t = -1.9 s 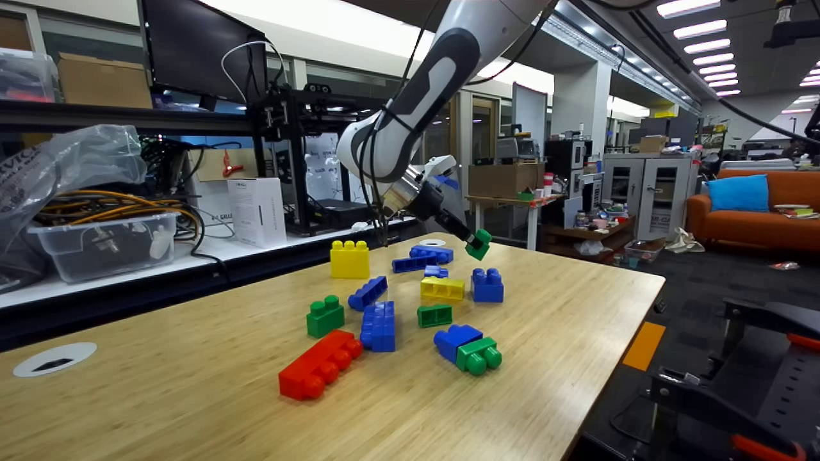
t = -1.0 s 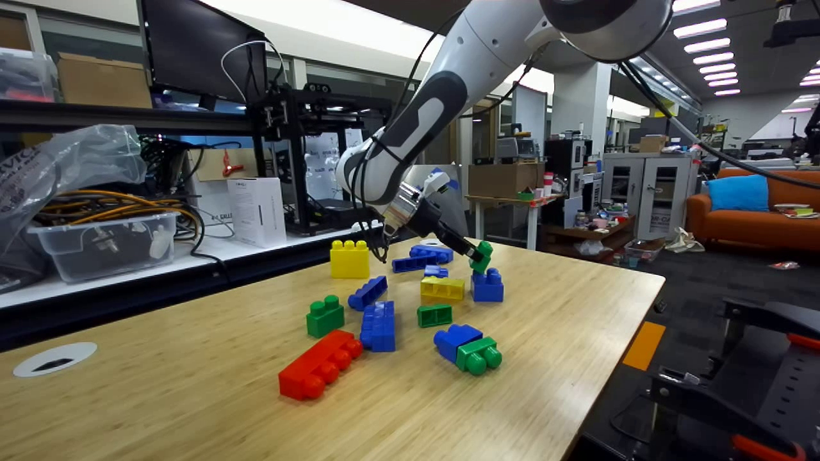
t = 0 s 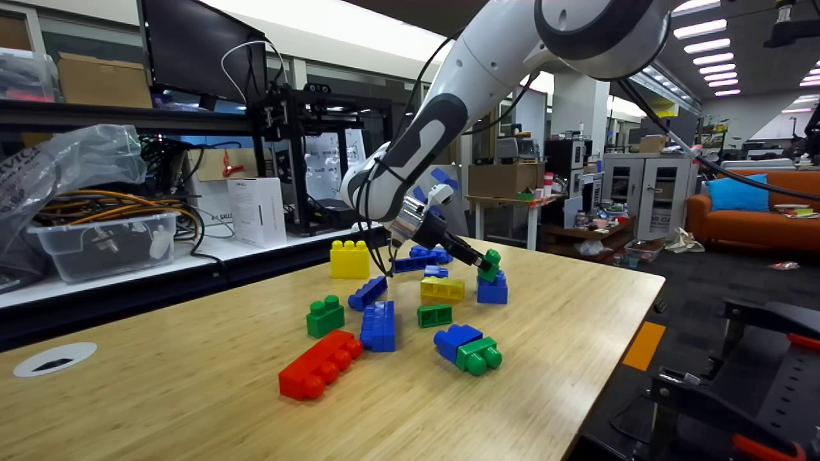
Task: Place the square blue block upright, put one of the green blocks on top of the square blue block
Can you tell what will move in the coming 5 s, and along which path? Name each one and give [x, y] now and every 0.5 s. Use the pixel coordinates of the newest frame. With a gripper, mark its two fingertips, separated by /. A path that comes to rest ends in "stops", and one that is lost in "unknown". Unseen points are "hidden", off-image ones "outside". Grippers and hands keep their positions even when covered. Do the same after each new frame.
small green block: [489, 266] [499, 267] [509, 268] stops
square blue block: [492, 288] [504, 288] [515, 288] stops
gripper: [482, 261]/[489, 268] [492, 264]/[499, 271] [501, 264]/[509, 271] [505, 266]/[513, 272] [503, 266]/[513, 273] [491, 258]/[502, 266] [452, 217]/[460, 225] [460, 198]/[464, 205] [486, 200]/[488, 206] [533, 219]/[538, 226] [566, 229]/[577, 243]

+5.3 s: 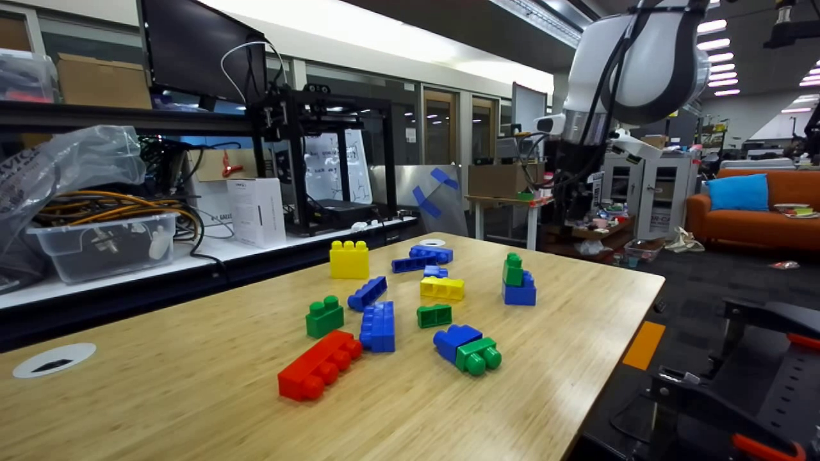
gripper: [556, 222]/[564, 233] [530, 233]/[530, 234] [516, 240]/[516, 241] [514, 244]/[514, 245] [513, 255]/[513, 255] [512, 255]/[512, 255] [510, 256]/[510, 256] [504, 245]/[504, 245] [484, 211]/[485, 211] [479, 197]/[479, 197] [477, 207]/[476, 207]

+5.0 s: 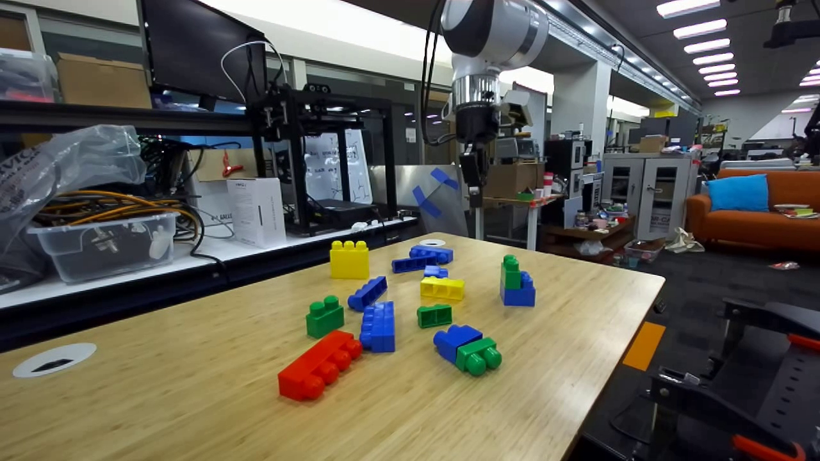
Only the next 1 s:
gripper: [477, 207]/[476, 207] [491, 217]/[482, 218] [512, 220]/[497, 228]

